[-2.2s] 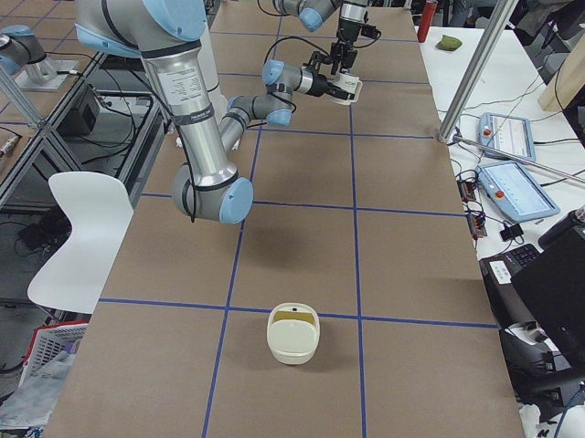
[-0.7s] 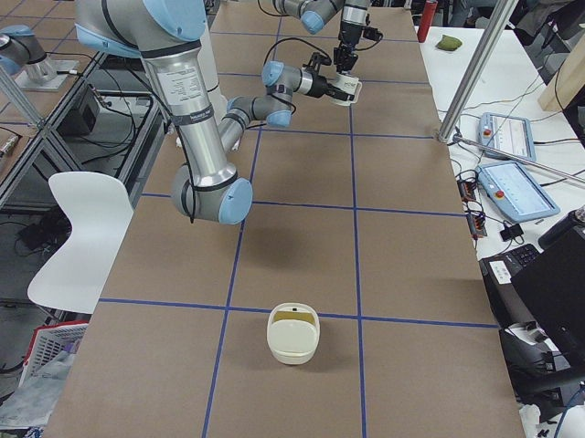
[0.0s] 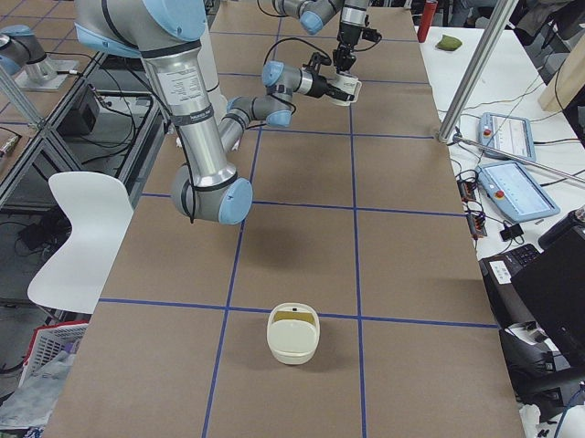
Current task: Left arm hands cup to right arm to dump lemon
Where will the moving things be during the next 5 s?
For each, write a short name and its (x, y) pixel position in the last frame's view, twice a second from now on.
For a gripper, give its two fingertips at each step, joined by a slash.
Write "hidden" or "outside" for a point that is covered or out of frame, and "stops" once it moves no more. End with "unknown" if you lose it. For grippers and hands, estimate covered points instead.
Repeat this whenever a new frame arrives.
white mug: (346, 89) (348, 89) (352, 85) (363, 74) (368, 64) (362, 54) (355, 43) (349, 37) (342, 38) (335, 39) (329, 42)
robot's left gripper: (337, 83)/(338, 84) (337, 83)/(338, 83) (343, 81)/(344, 81) (354, 71)/(355, 72) (367, 58)/(368, 58) (373, 41)/(374, 41) (366, 35)/(366, 35) (340, 29)/(340, 29) (327, 28)/(327, 29) (325, 32)/(325, 32) (324, 36)/(325, 36)
robot's right gripper: (341, 92)/(353, 98) (340, 92)/(353, 99) (340, 92)/(353, 99) (340, 94)/(353, 101) (344, 96)/(357, 103) (365, 109)/(379, 118) (373, 136)/(387, 149) (372, 155)/(384, 173) (368, 165)/(379, 184) (366, 167)/(377, 186) (364, 169)/(375, 189)

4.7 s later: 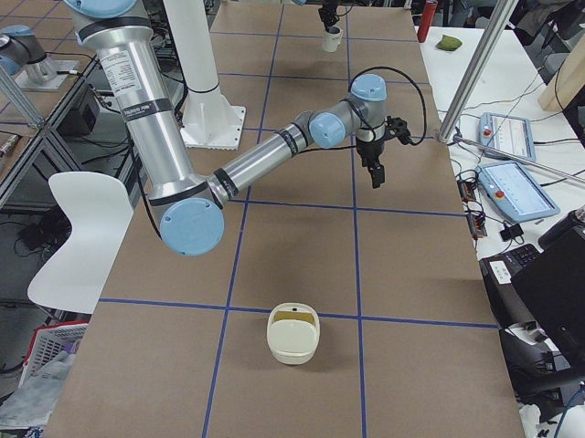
white mug: (332, 39) (326, 45) (321, 50) stops
robot's left gripper: (325, 33)/(326, 34) (321, 40)/(321, 40) (316, 42)/(319, 44) (312, 29)/(322, 37) (323, 0)/(329, 8) outside outside outside outside outside outside
robot's right gripper: (365, 168)/(375, 187) (364, 169)/(374, 189) (364, 170)/(373, 190) (363, 174)/(372, 194) (355, 203)/(367, 226) (319, 252)/(328, 282) (305, 284)/(307, 318) (313, 276)/(313, 311) (312, 272)/(314, 306) (312, 269)/(315, 302) (312, 278)/(315, 310)

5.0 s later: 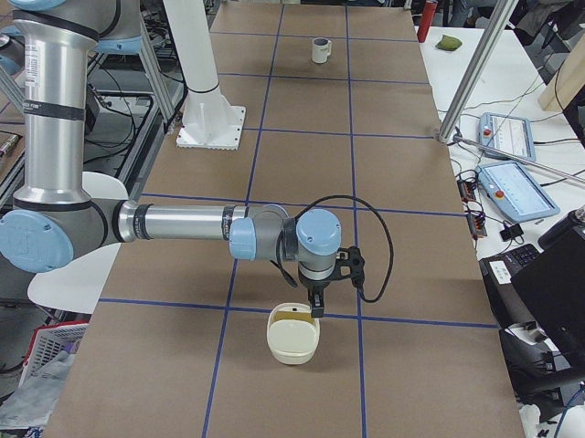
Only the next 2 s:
robot's right gripper: (312, 278)/(315, 310) (314, 274)/(317, 307) (315, 266)/(319, 298) stops

